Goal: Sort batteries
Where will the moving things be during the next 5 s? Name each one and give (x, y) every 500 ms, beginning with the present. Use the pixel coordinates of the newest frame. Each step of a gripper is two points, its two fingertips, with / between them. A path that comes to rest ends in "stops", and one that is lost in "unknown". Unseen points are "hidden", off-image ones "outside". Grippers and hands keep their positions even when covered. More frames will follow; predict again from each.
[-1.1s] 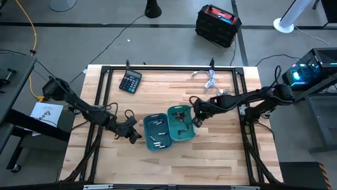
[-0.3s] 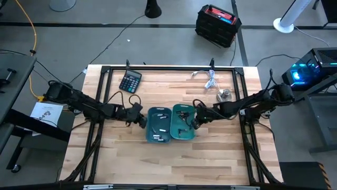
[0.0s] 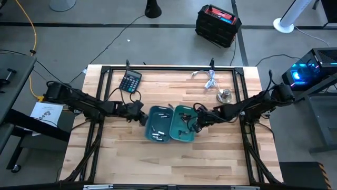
dark battery: (171, 106) (177, 99) (182, 93) (185, 88) hidden hidden hidden hidden hidden hidden (185, 137)
robot's left gripper: (150, 118)/(150, 118) (150, 117)/(150, 117) (150, 117)/(150, 117) (148, 116)/(148, 116) (148, 118)/(148, 118) (148, 118)/(148, 118) (149, 118)/(149, 118) (149, 117)/(149, 117) (149, 117)/(149, 117) (142, 105)/(142, 105) (139, 103)/(139, 103)
robot's right gripper: (195, 123)/(195, 123) (195, 118)/(195, 118) (202, 117)/(202, 117) (197, 91)/(197, 91) (185, 83)/(190, 81) (190, 89)/(192, 87) (193, 91)/(193, 91) (191, 115)/(191, 115) (188, 124)/(191, 119) (197, 114)/(198, 113) (203, 105)/(203, 105)

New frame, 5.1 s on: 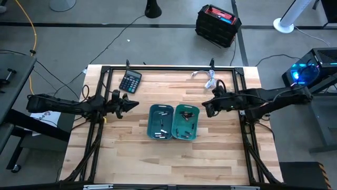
robot's left gripper: (139, 103)/(139, 103) (139, 104)/(139, 104) (139, 104)/(139, 104) (139, 104)/(139, 104) (136, 108)/(136, 108) (133, 106)/(133, 106) (133, 110)/(133, 110) stops
robot's right gripper: (202, 104)/(202, 104) (204, 109)/(204, 109) (205, 107)/(205, 107) (205, 110)/(205, 110) (206, 108)/(206, 108) (208, 107)/(208, 107) (212, 104)/(212, 104) stops

